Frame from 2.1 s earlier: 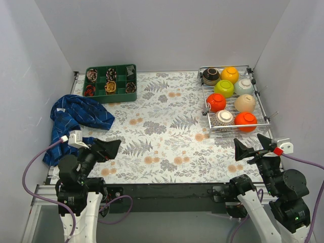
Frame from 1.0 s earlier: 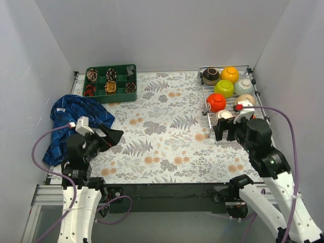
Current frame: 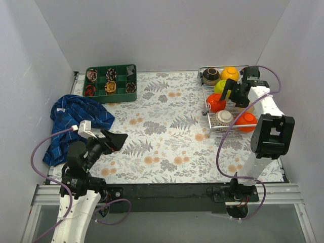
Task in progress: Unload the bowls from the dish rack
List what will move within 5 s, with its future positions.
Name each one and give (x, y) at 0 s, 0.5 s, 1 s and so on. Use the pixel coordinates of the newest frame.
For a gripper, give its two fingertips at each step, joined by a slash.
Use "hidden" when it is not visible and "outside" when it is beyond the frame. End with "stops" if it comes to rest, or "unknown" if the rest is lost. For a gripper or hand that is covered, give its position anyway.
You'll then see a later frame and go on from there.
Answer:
robot's right gripper: (220, 100)/(235, 105) (217, 100)/(229, 106) (215, 98)/(226, 104) (214, 96)/(225, 104) (214, 96)/(224, 103) (220, 97)/(224, 99) (218, 99)/(227, 103) (213, 89)/(227, 90) (210, 96)/(223, 96) stops

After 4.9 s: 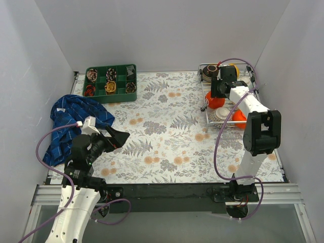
red-orange bowl: (215, 99) (216, 99) (214, 96) (213, 94) (212, 92) (208, 89) (197, 96) (193, 104) (185, 110) (160, 105) (139, 111)
robot's left gripper: (116, 137)/(129, 133) (117, 137)/(129, 133) (118, 136)/(130, 131) (125, 125)/(137, 119) (143, 108)/(152, 102) (164, 99)/(173, 94) (178, 97)/(186, 92) (188, 101)/(191, 98) (187, 108)/(188, 107) (168, 99)/(169, 99) (142, 119)/(143, 120)
robot's right gripper: (213, 95)/(222, 95) (215, 94)/(223, 95) (215, 91)/(224, 92) (213, 91)/(221, 92) (213, 88)/(221, 90) (211, 83)/(219, 85) (199, 93)/(206, 94) (196, 101)/(203, 102) (197, 103)/(203, 104) (204, 113)/(217, 112) (209, 116)/(224, 116)

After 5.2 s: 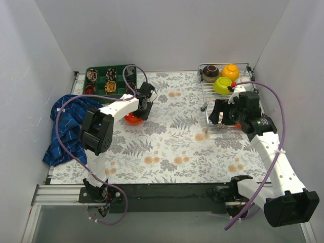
white and brown patterned bowl: (221, 116) (221, 116) (221, 116) (221, 116) (222, 111) (222, 108) (222, 107) (222, 106) hidden hidden (223, 102)
robot's left gripper: (139, 118)/(143, 120) (135, 112)/(152, 114) (126, 127)/(142, 127) (120, 130)/(137, 130) (120, 130)/(137, 130) stops
robot's right gripper: (210, 117)/(225, 116) (213, 117)/(228, 117) (218, 114)/(233, 116) (218, 110)/(230, 112) (220, 101)/(230, 103) (218, 99)/(230, 100) (217, 107)/(231, 103) (213, 109)/(226, 99) (213, 112)/(225, 101) stops

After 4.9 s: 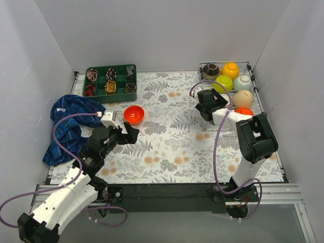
white and brown patterned bowl: (223, 102) (223, 102) (223, 102) (223, 102) (224, 102) (230, 99) (231, 99) (231, 100) hidden hidden (193, 107)
robot's left gripper: (122, 128)/(138, 129) (121, 128)/(138, 129) (121, 128)/(138, 129) (121, 127)/(137, 128) (121, 127)/(137, 128) (121, 127)/(138, 129) (121, 127)/(138, 129) (121, 127)/(138, 129) (121, 128)/(138, 129) (122, 128)/(139, 130) (126, 123)/(142, 123)
robot's right gripper: (214, 111)/(225, 101) (215, 112)/(226, 101) (216, 112)/(226, 101) (216, 112)/(225, 102) (214, 113)/(223, 104) (216, 105)/(217, 104) (213, 109)/(222, 103) (218, 102)/(226, 99) (219, 104)/(220, 104) (214, 97)/(215, 96) (178, 119)/(178, 119)

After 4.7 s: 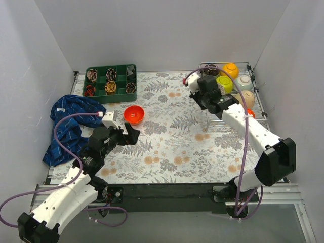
white and brown patterned bowl: (216, 92) (178, 116) (174, 121) (171, 124) hidden (169, 124) (166, 114) (165, 109) stops
orange bowl: (244, 117) (244, 117) (244, 117) (244, 117) (244, 117) (244, 117) (244, 117) (244, 117) (244, 117) (244, 117) (235, 115)
robot's left gripper: (123, 130)/(139, 131) (129, 119)/(146, 117) (144, 117)/(160, 115) (154, 127)/(168, 128) (160, 131)/(165, 132) (159, 129)/(160, 129) (156, 117)/(157, 117) (156, 111)/(157, 111) (150, 104)/(165, 104) (128, 121)/(145, 122) (123, 130)/(139, 132)
robot's right gripper: (202, 100)/(202, 99) (175, 130)/(175, 129) (170, 138)/(170, 137) (168, 140)/(168, 139) (166, 142)/(166, 141) (163, 144)/(164, 135) (170, 137)/(179, 125) (192, 129)/(207, 123) (211, 120)/(227, 120) (232, 110)/(247, 114) (225, 106)/(237, 109)

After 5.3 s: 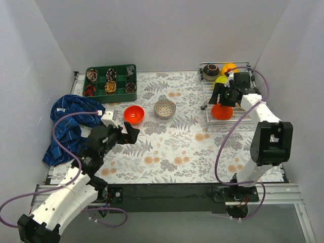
orange bowl: (222, 111) (218, 108) (218, 108) (218, 108) (218, 108) (216, 108) (217, 108) (222, 104) (223, 98) (188, 101) (172, 117)
robot's left gripper: (122, 127)/(139, 129) (121, 126)/(137, 128) (121, 127)/(137, 128) (121, 127)/(137, 128) (121, 127)/(138, 128) (121, 127)/(138, 128) (121, 127)/(138, 129) (121, 127)/(138, 129) (122, 128)/(139, 129) (130, 127)/(146, 126) (139, 115)/(155, 109)
robot's right gripper: (209, 102)/(221, 104) (215, 93)/(228, 95) (223, 98)/(234, 104) (220, 102)/(230, 110) (220, 102)/(228, 111) (219, 103)/(225, 112) (220, 103)/(226, 111) (224, 103)/(233, 109) (224, 94)/(236, 96) (187, 109)/(199, 98) (174, 125)/(180, 113)

